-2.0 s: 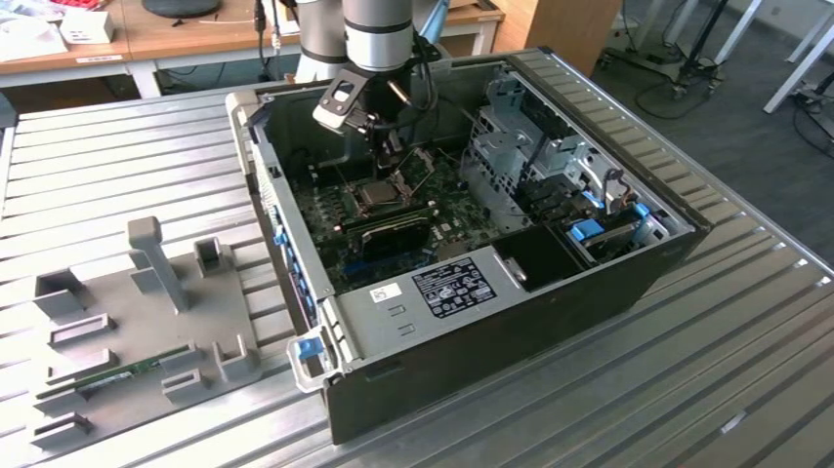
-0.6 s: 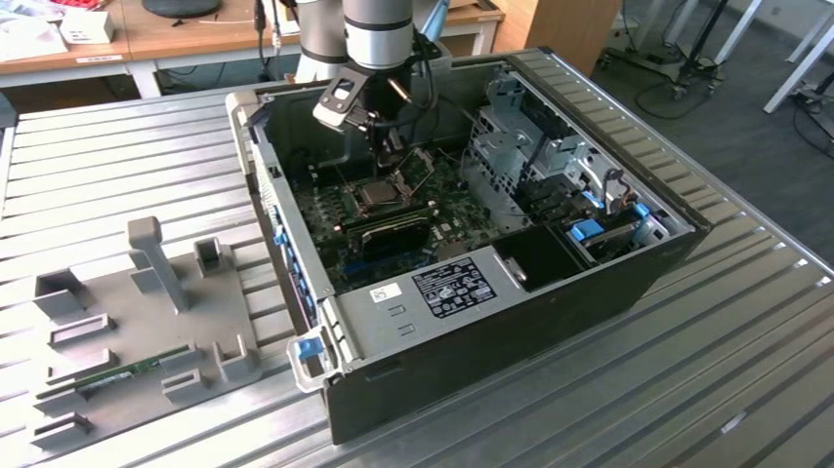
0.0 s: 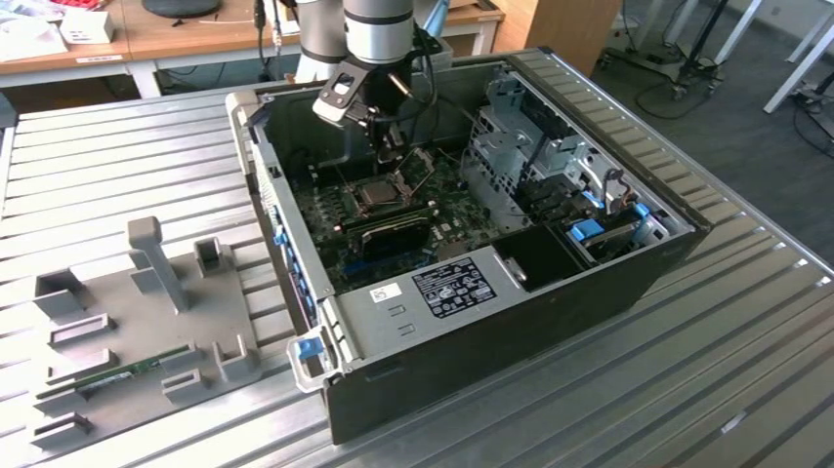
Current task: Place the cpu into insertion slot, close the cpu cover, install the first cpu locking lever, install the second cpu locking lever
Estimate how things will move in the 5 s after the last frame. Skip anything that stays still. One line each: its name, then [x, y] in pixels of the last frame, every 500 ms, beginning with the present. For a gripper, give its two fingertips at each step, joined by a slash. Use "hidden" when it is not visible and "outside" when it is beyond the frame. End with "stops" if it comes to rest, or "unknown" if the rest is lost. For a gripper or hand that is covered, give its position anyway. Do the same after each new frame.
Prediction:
gripper: [386, 172]/[386, 172] [386, 172]/[386, 171] [386, 168]/[386, 168] [387, 166]/[386, 166] [387, 166]/[386, 166] [387, 164]/[386, 164] [387, 161]/[387, 161] [388, 161]/[387, 161] [394, 159]/[394, 159] [407, 156]/[407, 156] [420, 153]/[419, 153]

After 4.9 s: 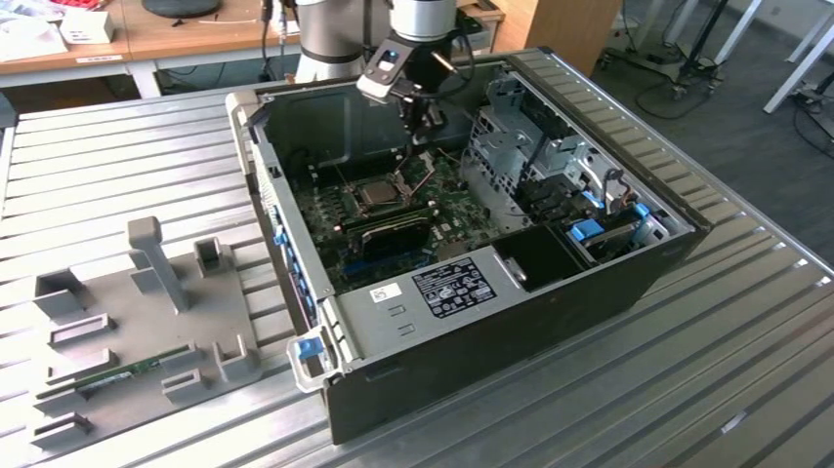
gripper: [417, 153]/[417, 153] [428, 151]/[427, 150] [435, 149]/[435, 148] [440, 148]/[439, 147] [440, 148]/[439, 147] [440, 149]/[440, 149] stops

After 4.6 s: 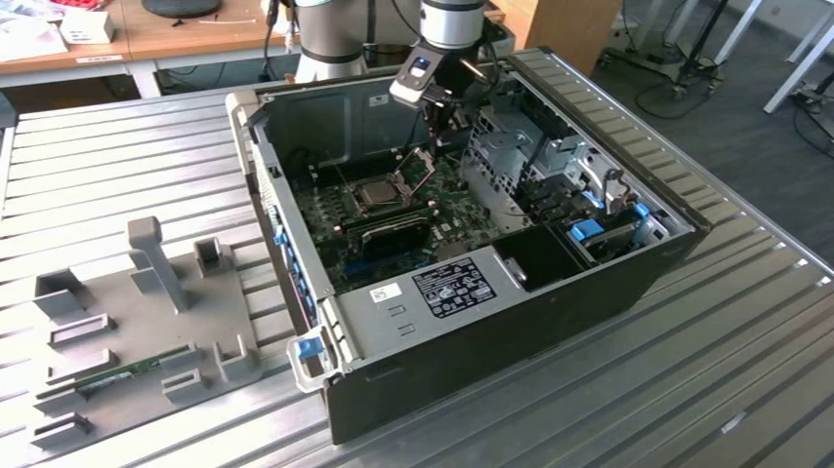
gripper: [440, 153]/[440, 153] [440, 155]/[440, 155] [439, 156]/[439, 156] [436, 157]/[436, 157] [435, 157]/[435, 157] [430, 159]/[430, 158] [430, 159]/[430, 158] [428, 159]/[428, 159] [424, 162]/[424, 162] stops

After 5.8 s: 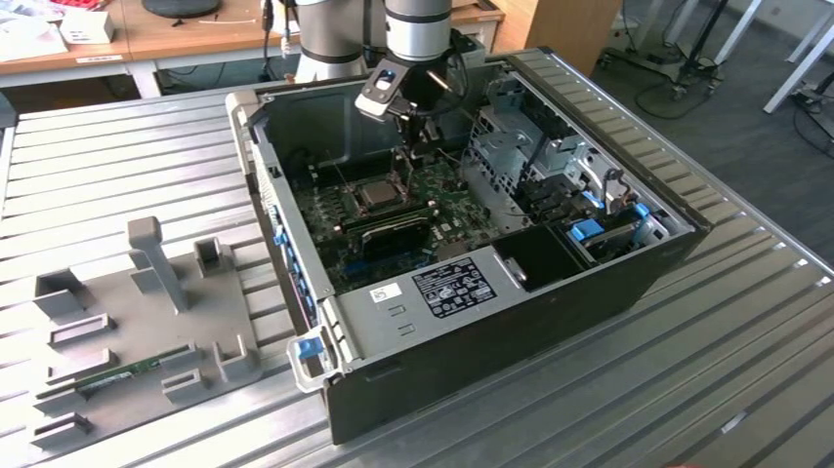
metal CPU socket cover: [400, 169] [397, 172] [382, 186] [378, 194] stops
gripper: [417, 167]/[416, 166] [416, 167]/[416, 167] [413, 168]/[413, 168] [413, 168]/[412, 168] [410, 169]/[410, 169] [405, 171]/[404, 171] stops

